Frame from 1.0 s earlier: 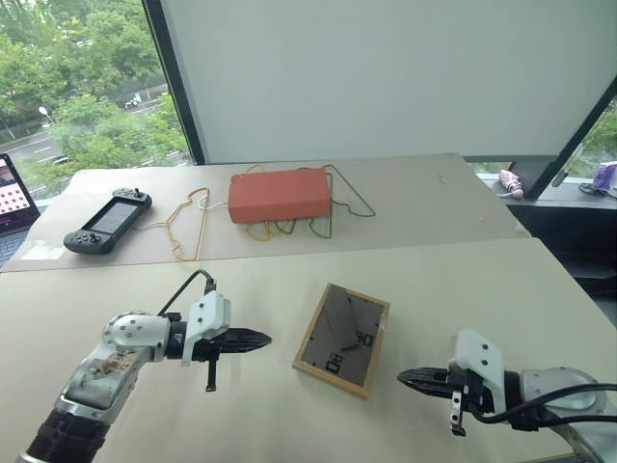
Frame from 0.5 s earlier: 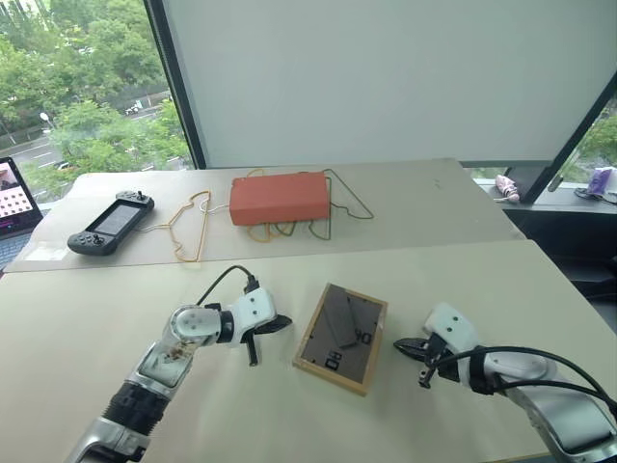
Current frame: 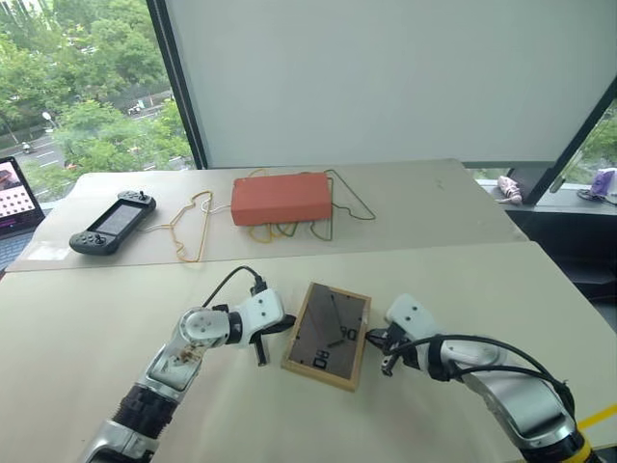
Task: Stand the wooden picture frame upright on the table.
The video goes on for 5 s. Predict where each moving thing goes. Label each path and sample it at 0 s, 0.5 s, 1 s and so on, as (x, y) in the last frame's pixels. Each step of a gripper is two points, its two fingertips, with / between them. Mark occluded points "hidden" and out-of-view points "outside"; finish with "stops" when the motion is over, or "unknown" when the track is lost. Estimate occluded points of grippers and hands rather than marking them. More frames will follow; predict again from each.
wooden picture frame: (328, 336) (303, 336) (299, 342) (299, 342) (307, 341) (304, 343) (300, 345) (297, 346) (284, 336) (283, 332) (290, 318)
left gripper: (297, 318)/(295, 321) (265, 349)/(264, 353) (260, 351)/(259, 355) (233, 352)/(232, 355) (237, 324)/(239, 358) (249, 321)/(248, 362) (255, 335)/(252, 373) (261, 346)/(255, 382) (273, 343)/(260, 379) (270, 347)/(260, 374) (276, 333)/(268, 352)
right gripper: (365, 334)/(365, 337) (338, 330)/(338, 333) (331, 331)/(331, 335) (349, 356)/(349, 359) (374, 349)/(374, 352) (360, 356)/(360, 359) (349, 364)/(349, 367) (340, 373)/(341, 376) (320, 374)/(320, 377) (331, 362)/(331, 365) (343, 306)/(342, 309)

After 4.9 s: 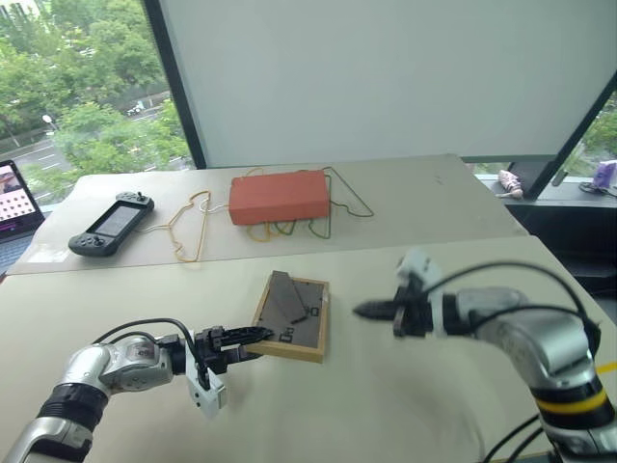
wooden picture frame: (289, 317) (295, 318) (300, 324) (304, 331) (294, 321) (295, 319) (295, 314) (300, 306) (312, 297) (324, 297) (327, 304)
left gripper: (275, 333)/(267, 352) (279, 334)/(270, 354) (282, 339)/(273, 359) (285, 345)/(275, 365) (278, 336)/(270, 356) (280, 334)/(271, 354) (279, 327)/(271, 348) (274, 315)/(272, 341) (265, 300)/(275, 334) (255, 286)/(276, 326) (260, 283)/(278, 324)
right gripper: (354, 309)/(353, 312) (302, 294)/(299, 297) (292, 297)/(286, 307) (294, 304)/(283, 321) (384, 316)/(374, 354) (334, 339)/(330, 322) (316, 341)/(319, 314) (324, 324)/(328, 309) (341, 294)/(341, 290) (357, 276)/(354, 280) (374, 298)/(368, 311)

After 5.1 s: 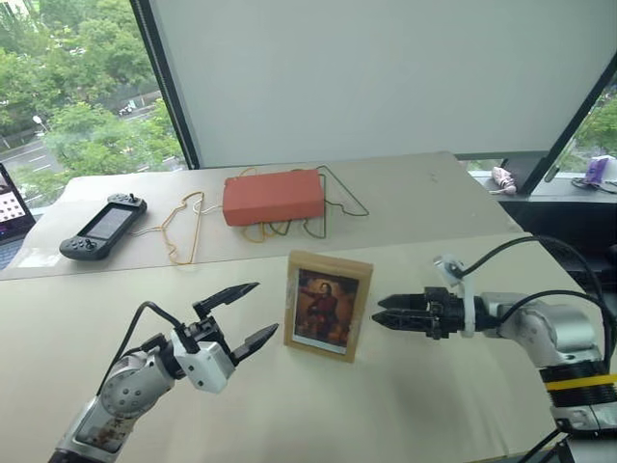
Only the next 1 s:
left gripper: (260, 283)/(279, 324) (231, 288)/(259, 320) (189, 292)/(236, 291)
right gripper: (377, 303)/(371, 317) (442, 324)/(416, 345) (441, 313)/(415, 292)

